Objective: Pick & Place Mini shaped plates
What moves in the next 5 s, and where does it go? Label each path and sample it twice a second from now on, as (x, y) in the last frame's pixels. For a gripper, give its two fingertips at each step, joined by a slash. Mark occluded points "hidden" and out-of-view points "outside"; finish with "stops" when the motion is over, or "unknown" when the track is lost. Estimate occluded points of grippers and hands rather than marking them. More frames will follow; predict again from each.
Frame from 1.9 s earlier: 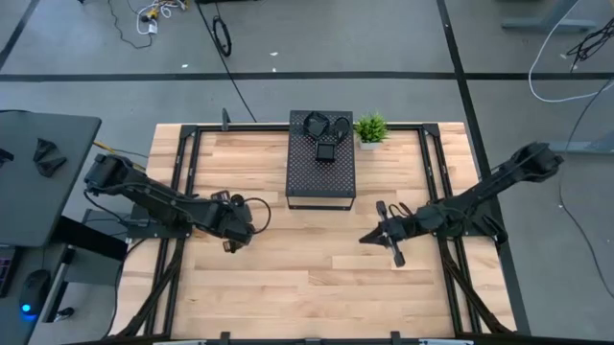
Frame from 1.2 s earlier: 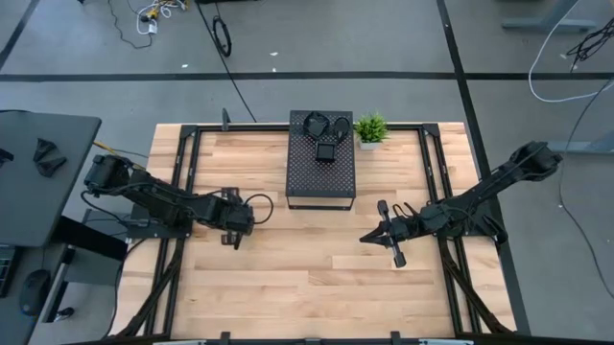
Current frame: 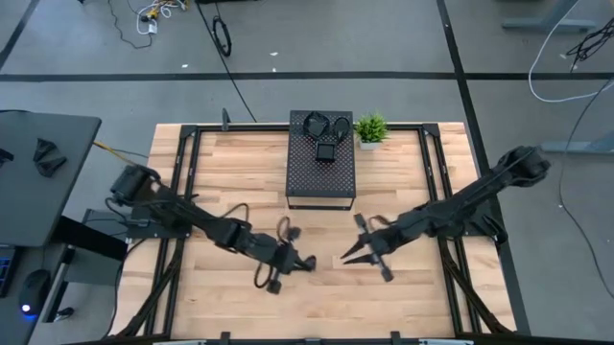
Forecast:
small black oval plate: (310, 264) (321, 278) (323, 278) (326, 277) (342, 271) (348, 194) (346, 157) (344, 135) (342, 123) stops
robot's left gripper: (309, 270)/(309, 270) (321, 289)/(321, 289) (322, 285)/(322, 286) (323, 283)/(322, 285) (321, 271)/(318, 276) (313, 264)/(312, 268) (317, 256)/(316, 260) stops
robot's right gripper: (345, 263)/(343, 258) (331, 285)/(323, 274) (329, 285)/(326, 282) (328, 284)/(328, 284) (338, 283)/(338, 283) (354, 220)/(354, 220) (340, 138)/(340, 138) (340, 134)/(339, 134) (344, 129)/(343, 127) (344, 110)/(344, 109) (345, 114)/(345, 114)

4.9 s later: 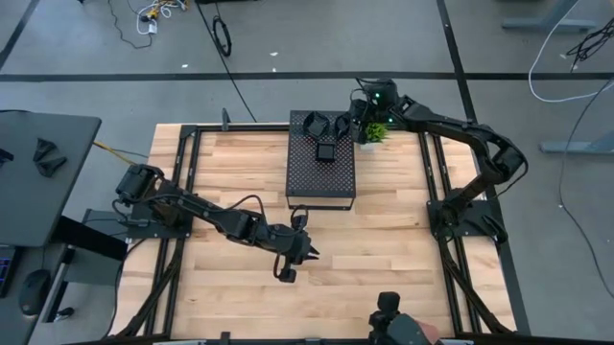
robot's left gripper: (319, 255)/(318, 258) (319, 255)/(318, 258) (319, 255)/(318, 258) (319, 255)/(318, 258) (319, 254)/(318, 258) (320, 244)/(320, 248) (313, 220)/(314, 222) (271, 200)/(271, 201) (246, 195)/(246, 195) (243, 204)/(243, 205) (240, 206)/(240, 206)
robot's right gripper: (344, 115)/(344, 115) (346, 111)/(346, 111) (345, 117)/(345, 117) (350, 114)/(350, 114) (382, 194)/(382, 194) (389, 203)/(389, 203) (382, 198)/(382, 198) stops

